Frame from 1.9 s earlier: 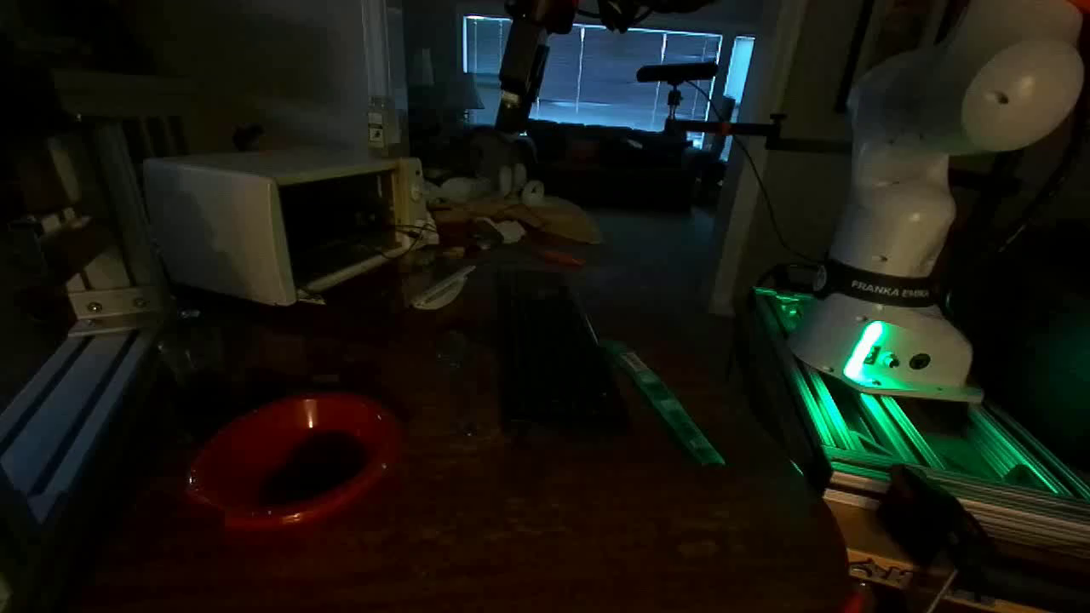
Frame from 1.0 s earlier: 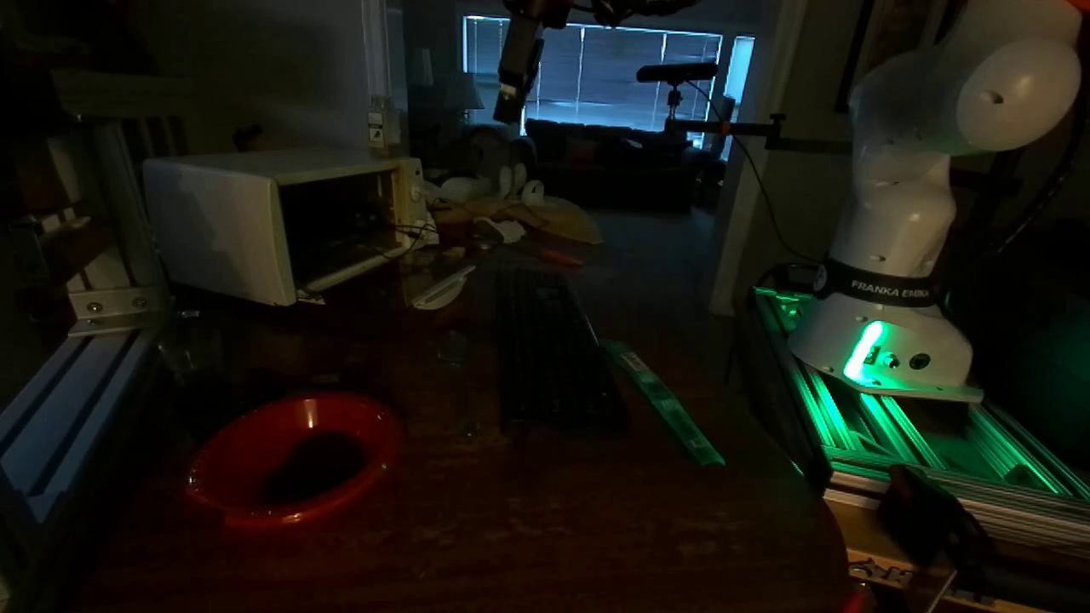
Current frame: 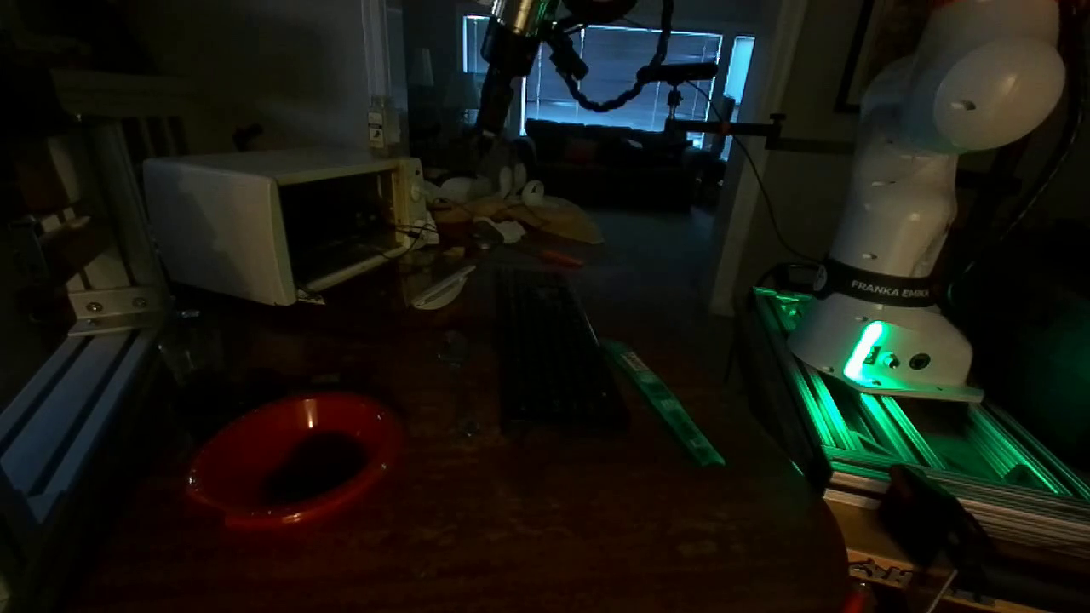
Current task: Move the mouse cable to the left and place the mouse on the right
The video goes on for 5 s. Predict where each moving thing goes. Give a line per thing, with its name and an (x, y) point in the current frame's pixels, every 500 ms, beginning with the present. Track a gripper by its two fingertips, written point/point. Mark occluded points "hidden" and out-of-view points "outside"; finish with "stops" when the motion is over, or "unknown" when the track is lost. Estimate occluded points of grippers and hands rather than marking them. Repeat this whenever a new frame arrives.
gripper: (480, 130)/(481, 152) (470, 159)/(466, 182) (467, 162)/(462, 185) (456, 169)/(458, 194) (450, 188)/(456, 213) (444, 217)/(447, 232) (433, 222)/(436, 238) (431, 234)/(432, 235) (432, 235)/(432, 236) (441, 231)/(442, 232) (451, 206)/(452, 207)

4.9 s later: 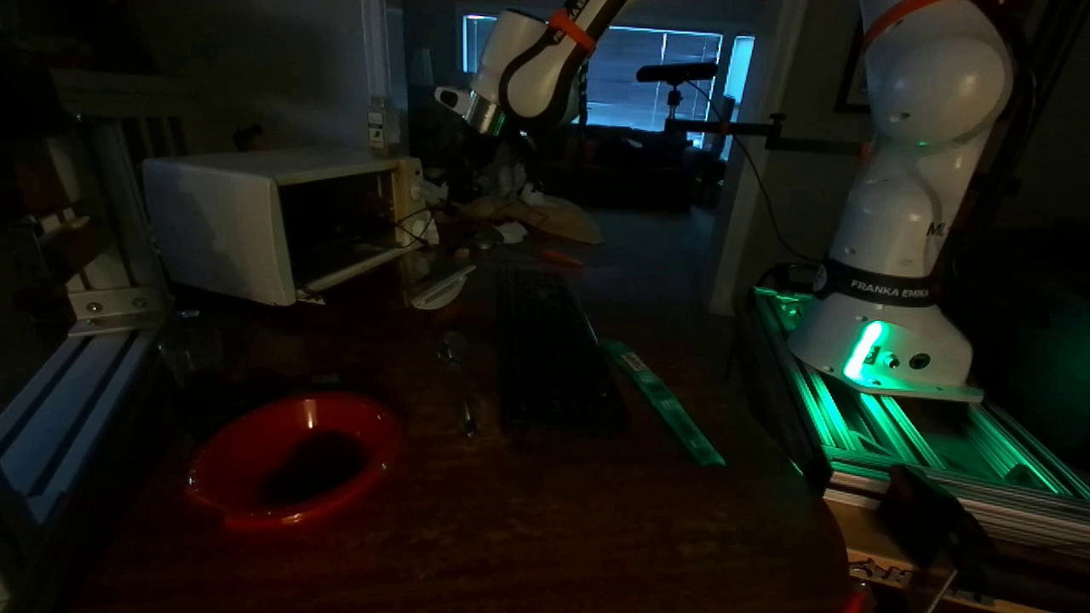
thin black mouse cable: (426, 230) (430, 218) (438, 213) (447, 207) (460, 202) (470, 200) (477, 201) (481, 205) (485, 209) (486, 217) (483, 222)
glass toaster oven door with white handle: (399, 283) (399, 283) (399, 283) (398, 281) (390, 258) (380, 247) stops
gripper: (449, 214)/(449, 215) (458, 189)/(458, 190) (464, 181)/(465, 182) (474, 174)/(475, 175) (482, 162)/(483, 163) (494, 158)/(494, 159) (502, 167)/(502, 168) (517, 185)/(518, 185) (528, 198)/(528, 199) (527, 205)/(528, 206) (517, 201)/(524, 209)

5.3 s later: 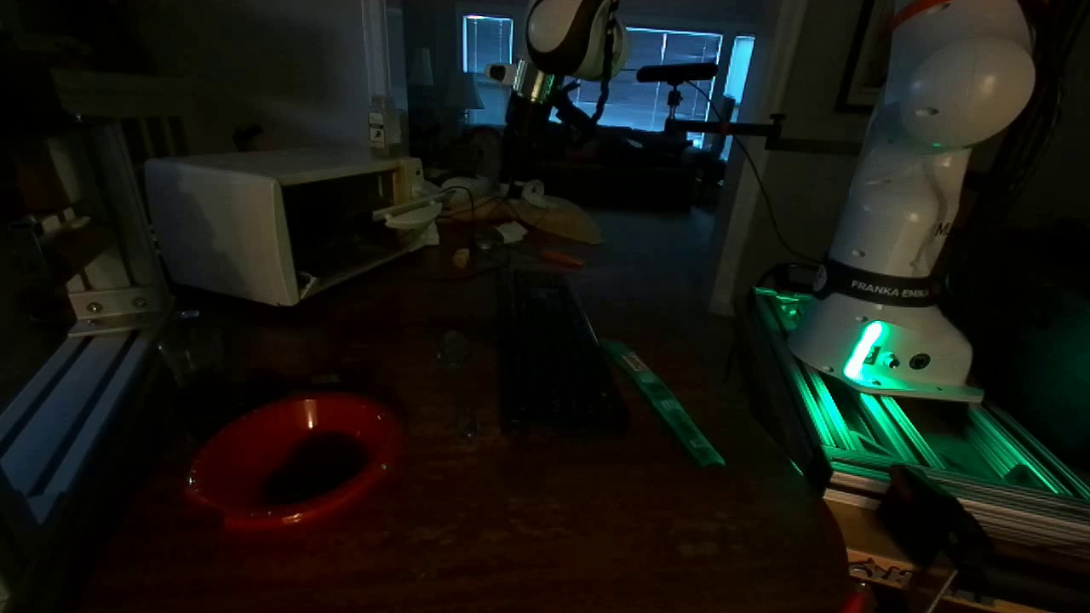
thin black mouse cable: (480, 223) (479, 223) (479, 223) (479, 223) (479, 223) (480, 220) (483, 213) (486, 206) (499, 185) (510, 172) (521, 162)
gripper: (503, 184)/(513, 198) (477, 164)/(486, 182) (478, 161)/(492, 179) (457, 172)/(474, 195) (448, 191)/(456, 202) (451, 191)/(452, 193) (468, 184)/(469, 185) (501, 171)/(501, 172) (521, 151)/(521, 152) (540, 134)/(540, 134) (557, 122)/(555, 122)

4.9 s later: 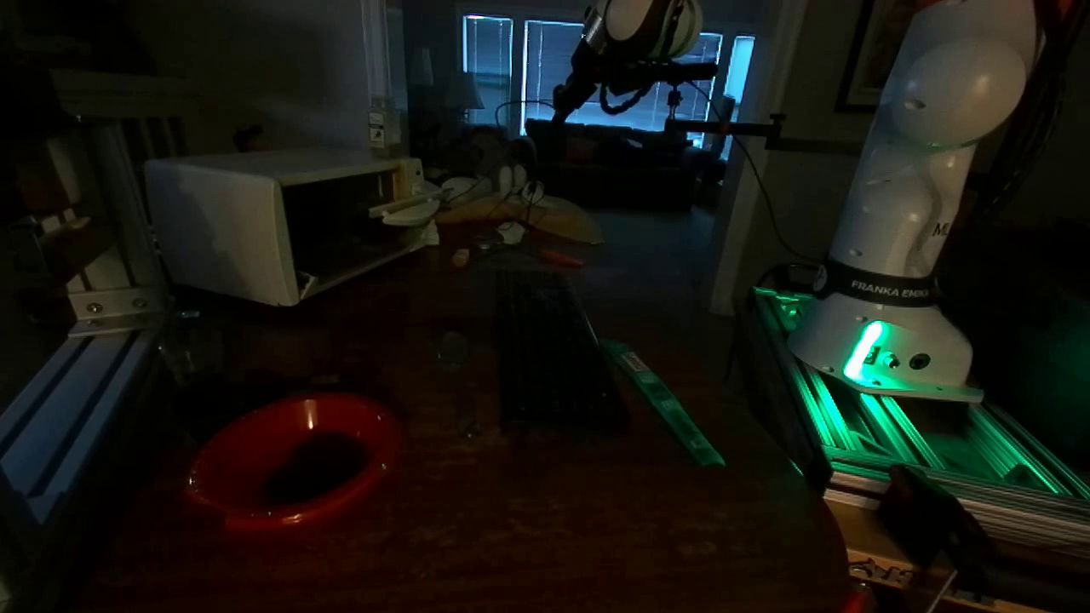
thin black mouse cable: (519, 163) (527, 152) (535, 142) (541, 133) (546, 123) (550, 113) (542, 118) (519, 139) (489, 165) (456, 186) (439, 184)
gripper: (556, 124)/(555, 124) (560, 105)/(558, 105) (568, 95)/(567, 94) (575, 86)/(574, 85) (574, 74)/(573, 73) (592, 47)/(591, 46) (581, 48)/(579, 47) (537, 102)/(535, 102) (516, 143)/(514, 144) (474, 160)/(473, 161) (452, 163)/(452, 165)

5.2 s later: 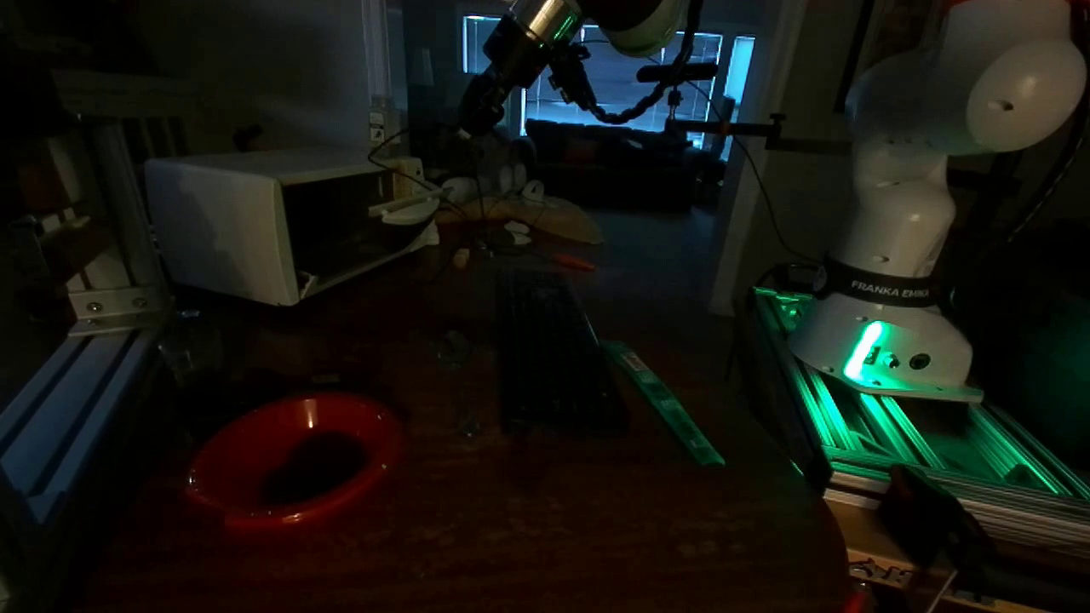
thin black mouse cable: (434, 180) (430, 149) (426, 117) (442, 114) (438, 133) (450, 163) (488, 207) (500, 257) (479, 284) (477, 289) (475, 293)
gripper: (449, 149)/(449, 150) (426, 66)/(426, 68) (449, 5)/(449, 7) (474, 7)/(473, 8) (448, 53)/(448, 55) (446, 95)/(447, 97) (502, 151)/(504, 152) (530, 188)/(540, 189) (495, 148)/(529, 153) (492, 106)/(510, 121) (503, 111)/(511, 131)

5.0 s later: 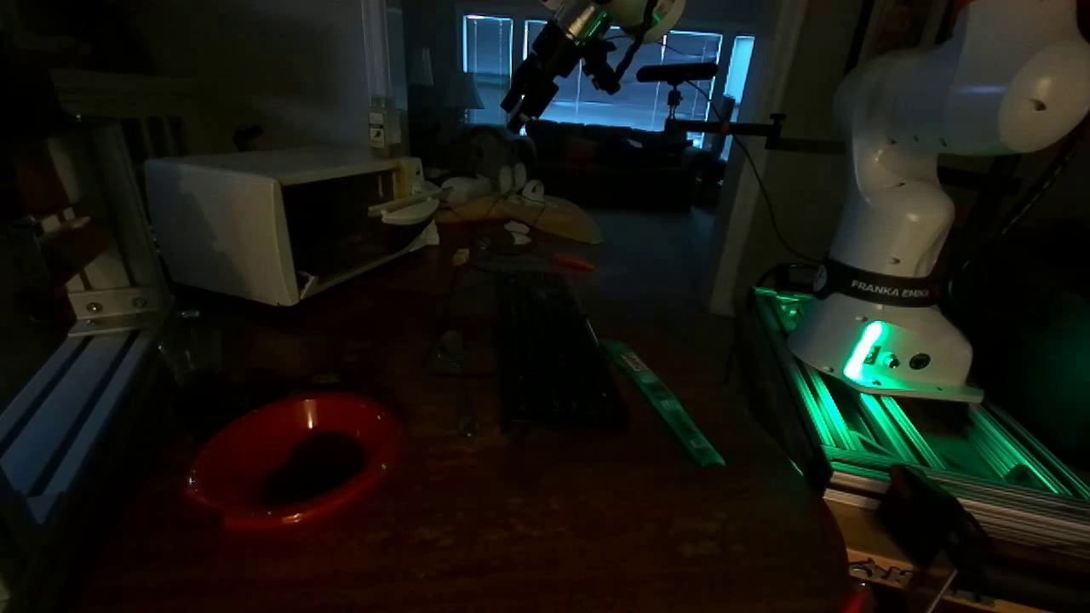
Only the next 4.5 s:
gripper: (503, 111)/(511, 131) (494, 132)/(503, 153) (479, 150)/(490, 171) (467, 167)/(479, 189) (468, 173)/(480, 194) (464, 188)/(475, 208) (453, 203)/(461, 218) (447, 217)/(450, 221) (444, 219)/(445, 219) (433, 198)/(434, 199)

